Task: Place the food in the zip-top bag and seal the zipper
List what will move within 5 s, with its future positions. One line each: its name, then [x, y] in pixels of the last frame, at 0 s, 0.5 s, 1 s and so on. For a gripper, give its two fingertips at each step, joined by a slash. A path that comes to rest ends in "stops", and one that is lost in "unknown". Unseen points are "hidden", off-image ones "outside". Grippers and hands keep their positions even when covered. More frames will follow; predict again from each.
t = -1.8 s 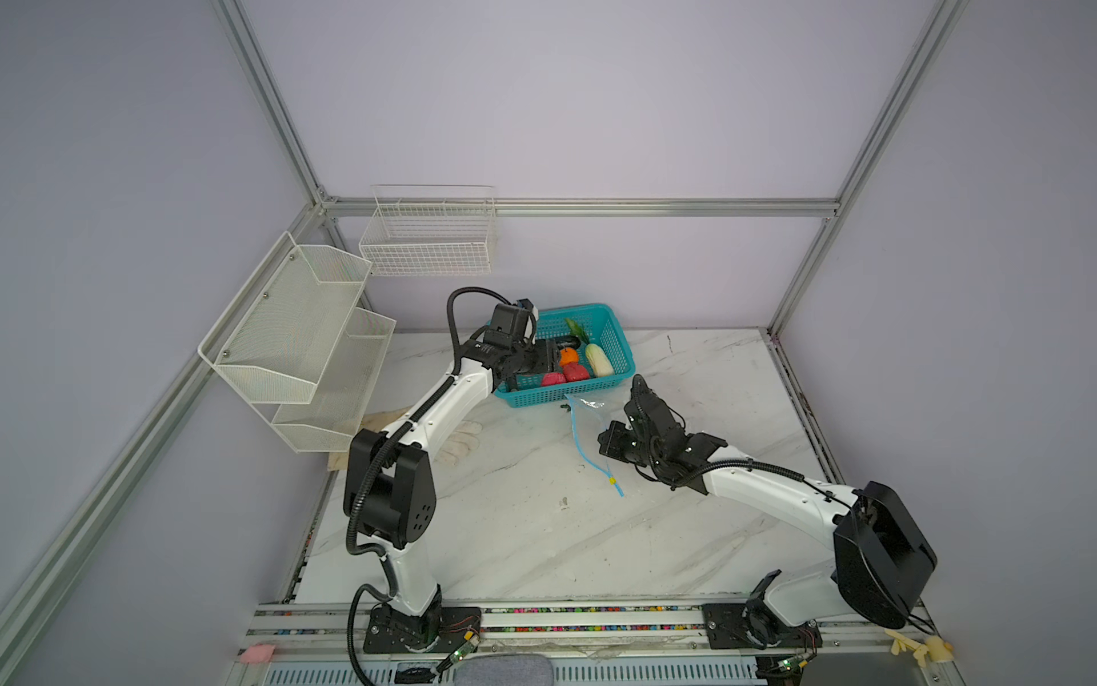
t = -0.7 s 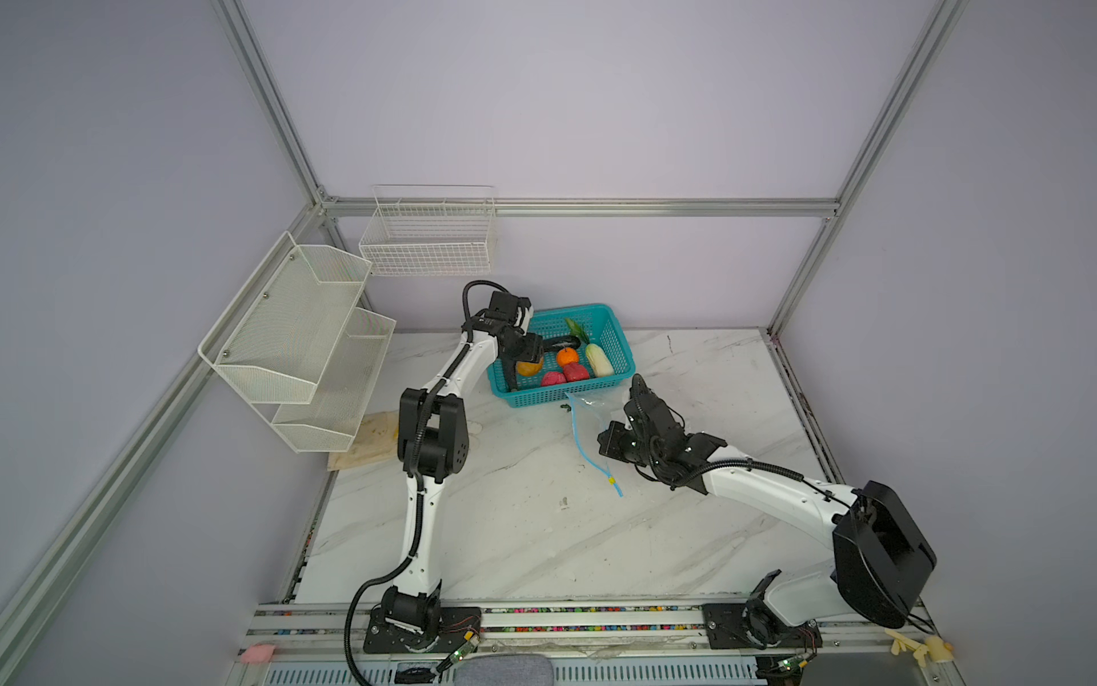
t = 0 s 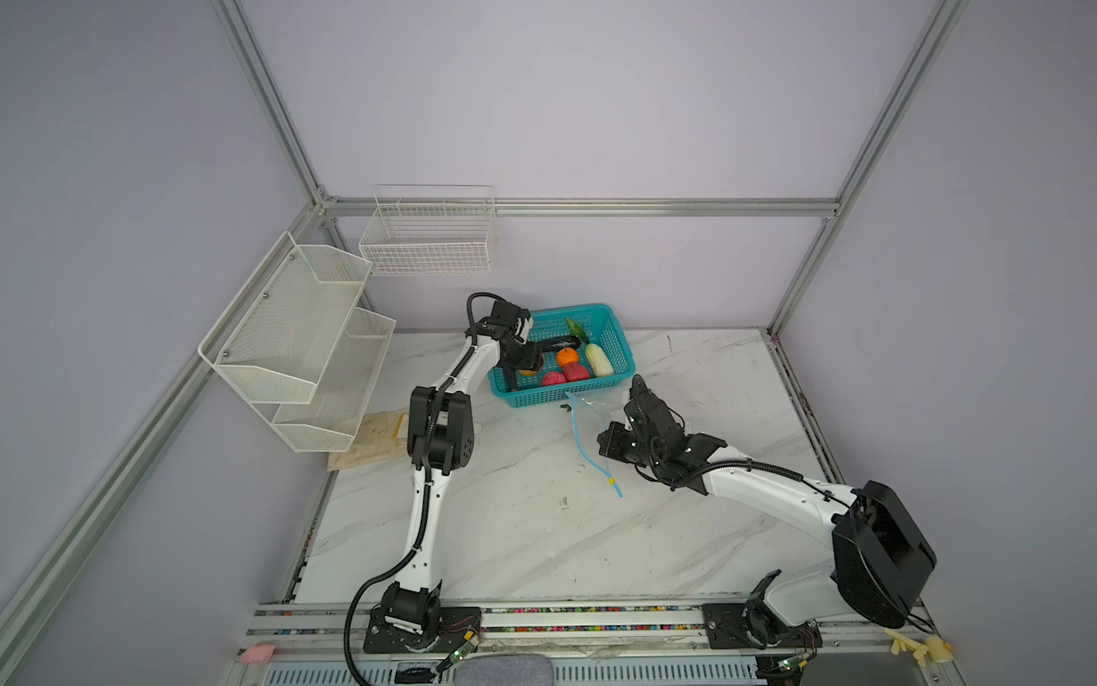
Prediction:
yellow toy fruit: [530, 365] [532, 363] [534, 361] [535, 353] [534, 347] [531, 352] [530, 366] [538, 387] [549, 398] [560, 406] [562, 414]
robot's left gripper: [520, 360]/[543, 362] [521, 362]/[543, 364] [524, 362]/[541, 363] [525, 355]/[541, 356] [524, 348]/[539, 348] [521, 360]/[536, 359] [518, 367]/[532, 365] [527, 387]/[541, 386] [534, 402]/[549, 400] [552, 411]/[566, 410] [552, 420]/[566, 418]

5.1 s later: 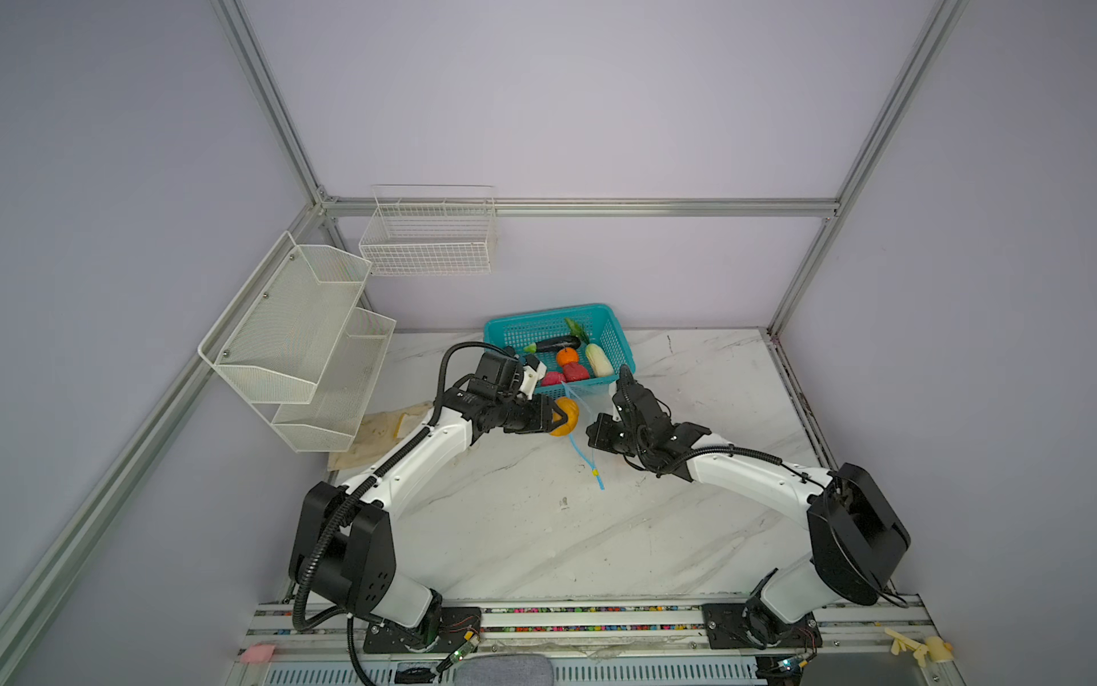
robot's left gripper: [552, 420]/[566, 419] [557, 421]/[570, 420] [558, 424]/[571, 423] [557, 430]/[570, 428] [557, 433]/[570, 430] [558, 433]/[571, 430] [558, 436]/[572, 432] [557, 435]/[574, 431] [557, 434]/[576, 430] [556, 432]/[575, 428] [537, 390]/[559, 387]

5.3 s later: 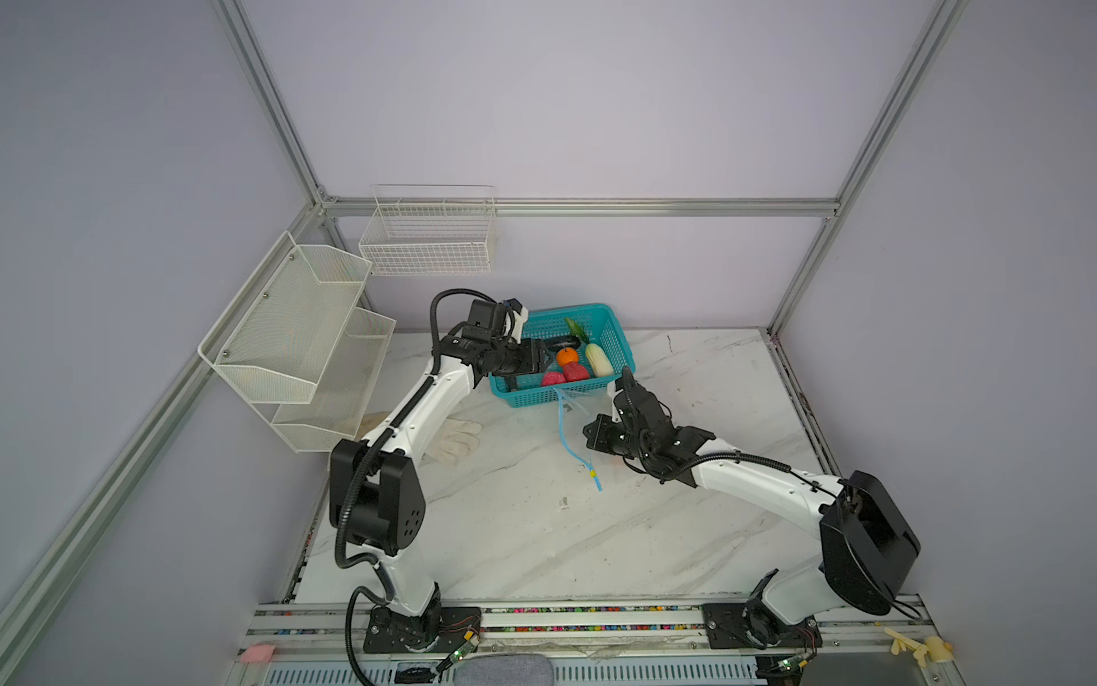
pink-red toy fruit: [552, 381] [552, 381] [552, 381] [549, 382] [542, 383] [538, 386] [539, 389] [540, 391] stops
dark purple eggplant: [554, 343] [554, 343] [554, 343] [554, 345] [554, 346] [554, 347] [552, 349] [548, 350] [545, 351] [533, 355] [533, 355]
long black vegetable: [509, 369] [509, 369] [509, 369] [509, 373] [509, 376] [510, 378] [509, 383] [507, 386] [507, 389] stops
robot's left gripper: [529, 362]/[553, 359] [542, 360]/[562, 360] [547, 368]/[568, 369] [546, 377]/[568, 381] [538, 376]/[562, 381] [532, 377]/[561, 383] [530, 384]/[562, 389] [532, 380]/[562, 385] [530, 388]/[560, 392] stops

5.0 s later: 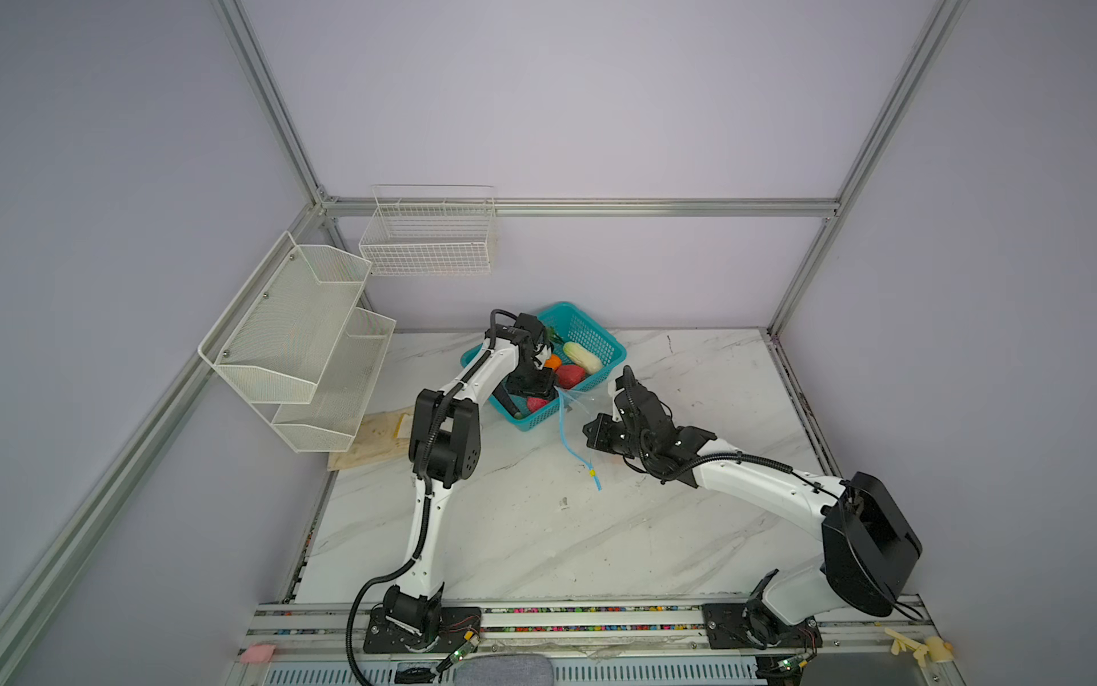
pink-red toy fruit: [535, 398] [533, 400] [533, 388] [531, 377] [522, 376] [525, 386] [537, 398] [552, 402] [560, 408] stops
robot's left gripper: [531, 395]/[554, 398] [526, 394]/[548, 395] [524, 386]/[546, 386] [522, 368]/[544, 367] [512, 374]/[532, 370] [508, 384]/[527, 379] [527, 395]/[542, 388] [547, 400]/[562, 394] [549, 407]/[564, 400] stops

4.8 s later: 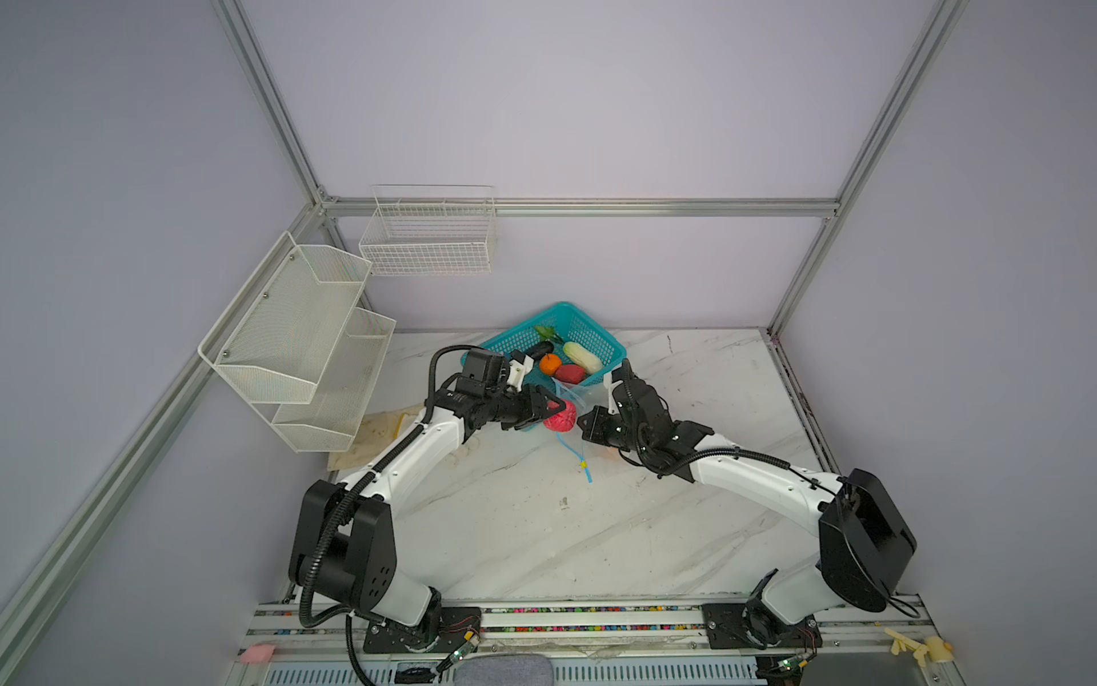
pink-red toy fruit: [560, 415] [560, 416] [561, 420] [562, 428] [561, 433] [572, 437] [596, 437] [598, 437] [604, 439] hidden hidden
robot's left gripper: [549, 413]/[564, 407] [550, 415]/[565, 409] [551, 417]/[566, 411] [551, 426]/[568, 419] [551, 431]/[568, 425] [554, 434]/[575, 427] [553, 430]/[576, 423] [538, 412]/[563, 404] [523, 372]/[549, 368] [526, 370]/[555, 366] [530, 363]/[560, 360]

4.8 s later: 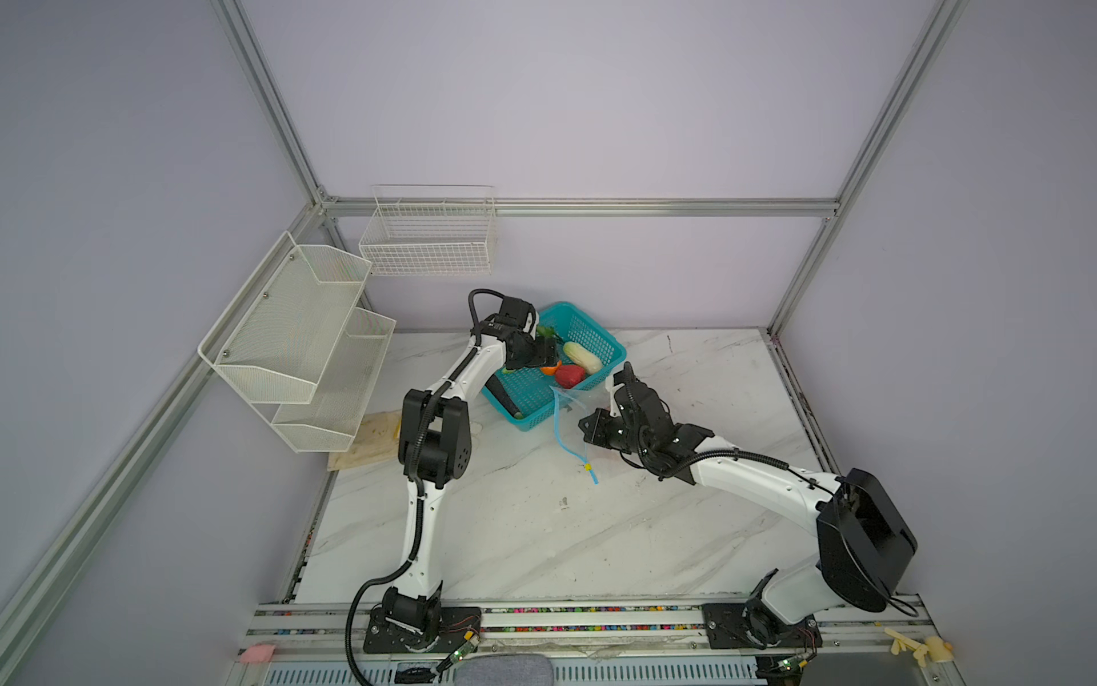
small toy orange: [550, 364] [550, 364] hidden hidden hidden hidden hidden hidden hidden [523, 388] [537, 398]
robot's left gripper: [529, 360]/[559, 357] [530, 363]/[559, 361] [540, 363]/[566, 362] [539, 364]/[564, 363] [540, 363]/[562, 363] [541, 360]/[560, 360] [537, 357]/[556, 357] [524, 369]/[543, 367] [515, 373]/[536, 370] [512, 389]/[533, 384] [530, 397]/[549, 394]

